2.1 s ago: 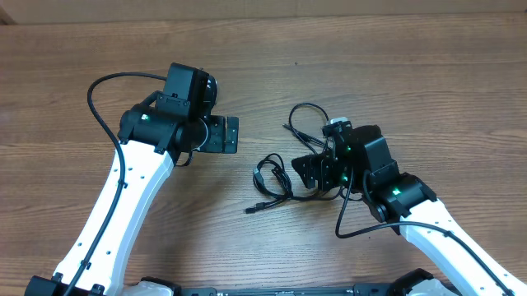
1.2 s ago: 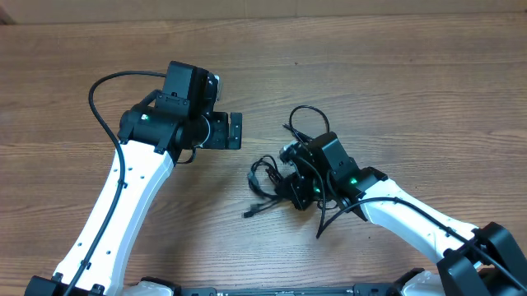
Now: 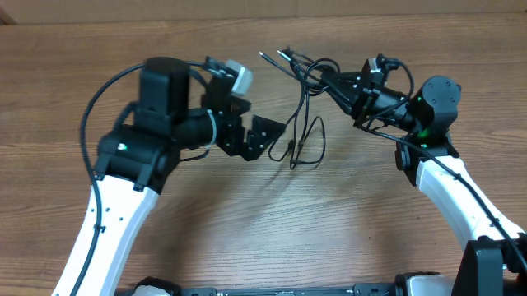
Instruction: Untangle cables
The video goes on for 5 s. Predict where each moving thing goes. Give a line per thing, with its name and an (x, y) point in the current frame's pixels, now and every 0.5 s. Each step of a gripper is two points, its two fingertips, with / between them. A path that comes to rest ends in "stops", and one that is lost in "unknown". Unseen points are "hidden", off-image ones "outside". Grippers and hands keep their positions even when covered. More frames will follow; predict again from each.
coiled black cable with white tag: (306, 71) (301, 73) (297, 76) (292, 79) (267, 81) (262, 83) (265, 85) (266, 86) (268, 86) (265, 84) (261, 81)
long thin black cable: (301, 133) (296, 135) (292, 137) (287, 138) (272, 140) (275, 146) (282, 151) (280, 152) (286, 151) (279, 148) (272, 145)
robot's left gripper: (252, 108)/(284, 128) (258, 101)/(298, 122) (286, 103)/(302, 111) (294, 110)/(294, 110) (283, 109)/(283, 109) (265, 108)/(265, 109) (268, 107)/(268, 107) (273, 110)/(273, 110) (279, 111)/(279, 111) (279, 110)/(279, 110) (270, 97)/(270, 97)
robot's right gripper: (321, 79)/(321, 80) (310, 81)/(310, 81) (303, 87)/(302, 88) (305, 84)/(303, 90) (307, 83)/(302, 100) (309, 79)/(304, 95) (305, 79)/(302, 87) (294, 80)/(291, 87) (294, 78)/(292, 85) (294, 80)/(294, 80) (290, 94)/(290, 94)

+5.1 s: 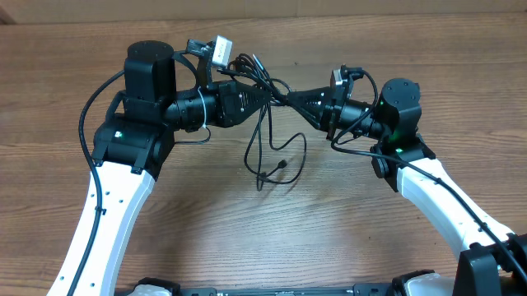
coiled black cable with white tag: (260, 81) (256, 83) (257, 125) (260, 129) (262, 128) (263, 128) (264, 128) (265, 128) (266, 128) stops
long thin black cable: (271, 144) (261, 141) (224, 159) (231, 161) (231, 163) stops
robot's left gripper: (268, 95)/(268, 95) (251, 85)/(251, 85) (239, 79)/(239, 79) (237, 85)/(237, 85) (222, 112)/(235, 107) (224, 134)/(259, 137) (224, 116)/(262, 116) (233, 105)/(266, 120) (241, 102)/(272, 119) (235, 112)/(266, 128) (253, 123)/(254, 123)
robot's right gripper: (289, 100)/(289, 100) (286, 111)/(286, 111) (286, 123)/(286, 123) (286, 124)/(287, 124) (289, 130)/(301, 139) (310, 146)/(329, 160) (312, 145)/(333, 160) stops

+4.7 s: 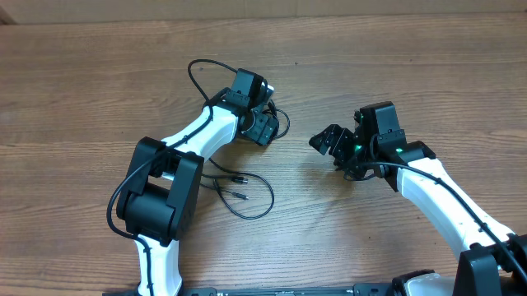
coiled black cable with white tag: (267, 127) (265, 122) (263, 118) (262, 113) (274, 113) (280, 114) (279, 108) (279, 102) (279, 99) (277, 98) (273, 96)
long thin black cable: (231, 164) (228, 167) (225, 170) (222, 173) (228, 175) (230, 176) (229, 175) (230, 173) stops
robot's left gripper: (238, 114)/(267, 129) (253, 130)/(253, 130) (264, 136)/(264, 136) (265, 119)/(265, 119) (277, 120)/(277, 120) (283, 121)/(283, 121) (277, 112)/(277, 112) (280, 105)/(280, 105) (280, 103)/(280, 103) (274, 98)/(274, 98) (265, 93)/(266, 93)
robot's right gripper: (313, 144)/(335, 160) (312, 143)/(335, 159) (289, 129)/(304, 142) (285, 123)/(293, 142) (291, 110)/(292, 117) (290, 108)/(291, 114) (290, 103)/(292, 115) (293, 95)/(293, 96) (293, 94)/(293, 95) (293, 95)/(293, 95) (288, 104)/(288, 105)

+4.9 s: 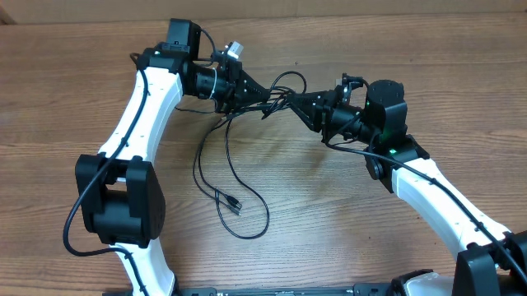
coiled black cable with white tag: (275, 98) (264, 89) (265, 88) (267, 88) (274, 92) (278, 92) (282, 93) (288, 94) (289, 101) (290, 132) (295, 142)
robot's left gripper: (267, 93)/(267, 93) (254, 88)/(254, 88) (249, 86)/(250, 86) (261, 89)/(261, 88) (265, 91)/(266, 91) (269, 91)/(269, 91) (276, 94)/(276, 94) (283, 95)/(283, 95) (280, 92)/(280, 92) (269, 85)/(269, 85) (263, 99)/(266, 96)
robot's right gripper: (289, 102)/(289, 102) (283, 114)/(283, 115) (284, 115)/(285, 118) (290, 98)/(290, 102) (290, 98)/(291, 102) (290, 97)/(291, 101) (292, 96)/(292, 100) (293, 97)/(293, 101) (295, 117)/(295, 117) (298, 140)/(298, 140) (303, 141)/(303, 141)

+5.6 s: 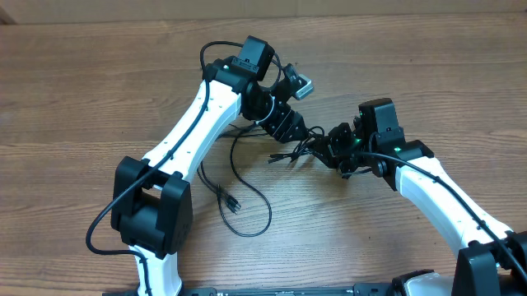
coiled black cable with white tag: (301, 147) (305, 141) (310, 136) (304, 164) (306, 165) (306, 165) (306, 165) (309, 166) (306, 164) (311, 158) (311, 156)
long thin black cable: (238, 173) (240, 174) (243, 174) (247, 174) stops
robot's left gripper: (292, 124)/(307, 136) (290, 128)/(307, 153) (279, 116)/(303, 143) (273, 110)/(301, 135) (269, 114)/(297, 137) (268, 114)/(297, 137) (267, 115)/(296, 138) (266, 117)/(295, 140) (271, 139)/(294, 162) (283, 146)/(301, 171) (286, 132)/(301, 165)
robot's right gripper: (311, 150)/(311, 150) (317, 139)/(317, 139) (313, 140)/(313, 140) (308, 142)/(308, 142) (321, 163)/(328, 173) (330, 156)/(351, 174) (324, 164)/(338, 171) (335, 173)/(335, 173) (321, 166)/(321, 166) (327, 157)/(327, 157) (326, 155)/(326, 155)

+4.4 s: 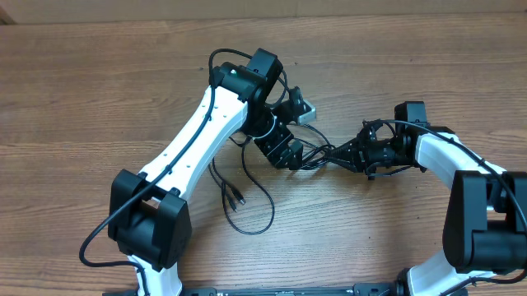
coiled black cable with white tag: (310, 158) (311, 156) (311, 156) (311, 156) (312, 154) (312, 153) (300, 145) (281, 131) (286, 139) stops
long thin black cable: (248, 175) (248, 175) (248, 175) (248, 175) (248, 175) (248, 175) (243, 174) (236, 173) stops
robot's left gripper: (281, 144)/(300, 166) (286, 131)/(301, 164) (287, 140)/(302, 171) (292, 141)/(306, 169) (300, 152)/(305, 162) (306, 160)/(306, 160) (296, 143)/(296, 143) (286, 133)/(286, 133) (291, 138)/(291, 138) stops
robot's right gripper: (327, 158)/(327, 158) (326, 154)/(326, 154) (326, 154)/(326, 154) (326, 154)/(326, 154) (326, 154)/(326, 154) (326, 154)/(326, 154) (324, 147)/(327, 157) (314, 133)/(323, 156) (302, 135)/(312, 150) (308, 141)/(313, 149) (305, 143)/(310, 149)

